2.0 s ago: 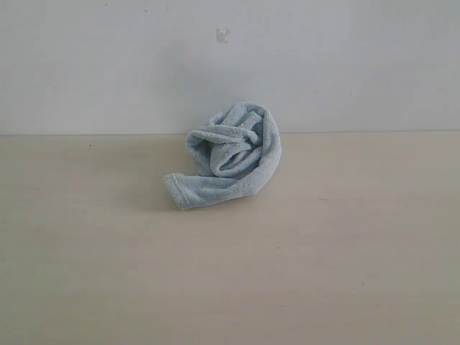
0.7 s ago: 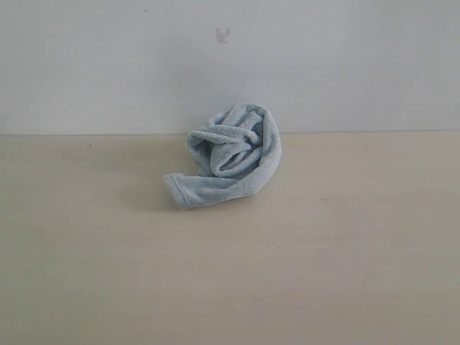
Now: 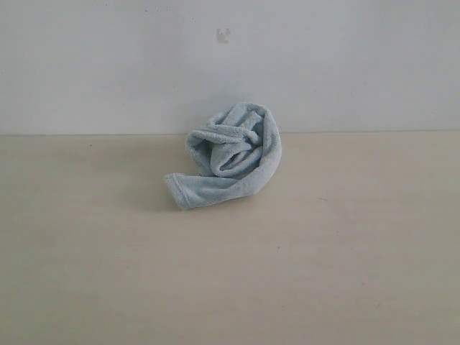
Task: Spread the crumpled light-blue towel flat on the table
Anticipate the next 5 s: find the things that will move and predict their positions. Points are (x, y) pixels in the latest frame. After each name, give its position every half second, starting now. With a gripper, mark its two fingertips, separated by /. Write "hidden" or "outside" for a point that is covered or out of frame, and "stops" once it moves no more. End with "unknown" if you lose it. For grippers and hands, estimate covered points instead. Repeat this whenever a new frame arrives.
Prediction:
left gripper: outside outside outside outside outside outside (66, 172)/(57, 139) (159, 158)/(152, 141) (185, 160)/(178, 142) (193, 168)/(181, 149) (189, 167)/(181, 142)
right gripper: outside (427, 83)/(424, 59) (410, 249)/(431, 218) (393, 259)/(407, 221) (389, 250)/(401, 214) (387, 247)/(400, 213) (387, 247)/(400, 214) (388, 247)/(401, 216) (388, 245)/(401, 214) (388, 241)/(401, 211) (388, 239)/(401, 210)

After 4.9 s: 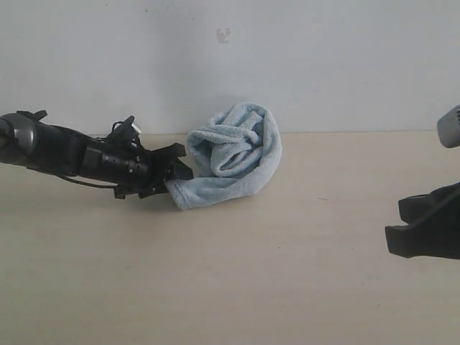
light-blue towel: (230, 158) (229, 149) (76, 144) (69, 158) (64, 174) (62, 176) (62, 176) (62, 176) (79, 162) (115, 132) (152, 138)
left gripper: (190, 175)/(183, 151) (183, 138)/(171, 108) outside outside outside outside outside outside outside outside outside
right gripper: (388, 239)/(401, 210) (388, 239)/(401, 210) (383, 217)/(392, 174) (321, 211)/(323, 177) (240, 236)/(230, 197) (193, 250)/(223, 151) (167, 260)/(209, 150) (161, 261)/(203, 158) (184, 220)/(213, 151) (234, 135)/(239, 131) outside

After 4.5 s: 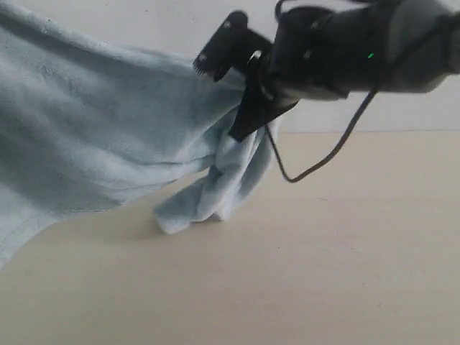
light-blue towel: (115, 132) (152, 138) (189, 144) (219, 169) (219, 236) (215, 254) (214, 255) (214, 255) (214, 255) (214, 255) (214, 247)
left gripper: outside outside outside outside (45, 157)/(48, 151) (48, 159)/(52, 152) (51, 158)/(55, 150) (52, 158)/(57, 150) (52, 158)/(57, 150) (52, 158)/(57, 150) (43, 145)/(48, 137)
right gripper: (234, 135)/(239, 131) outside outside outside (337, 177)/(343, 178) (390, 184)/(386, 159) (421, 213)/(408, 185) (417, 243)/(402, 213) (415, 259)/(398, 231) (415, 261)/(395, 234) (422, 234)/(398, 210)

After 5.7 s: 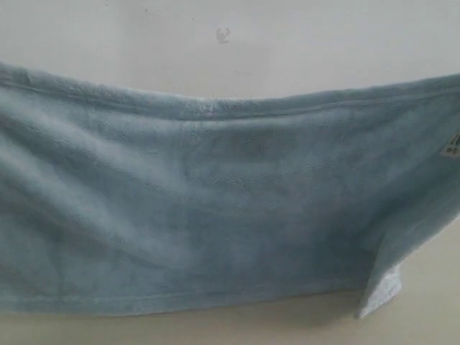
light-blue towel: (219, 194) (224, 201) (230, 180) (230, 241) (229, 248) (226, 241) (227, 252) stops
left gripper: outside outside outside outside (30, 144)/(32, 135) (72, 113)/(73, 106) (57, 98)/(56, 86) (40, 129)/(40, 124) (47, 191)/(16, 209) (49, 206)/(24, 224) (34, 188)/(11, 203)
right gripper: outside outside outside outside (419, 170)/(416, 162) (379, 141)/(376, 134) (397, 137)/(385, 129) (399, 168)/(396, 160) (413, 229)/(410, 220) (423, 261)/(420, 250) (414, 252)/(411, 241)

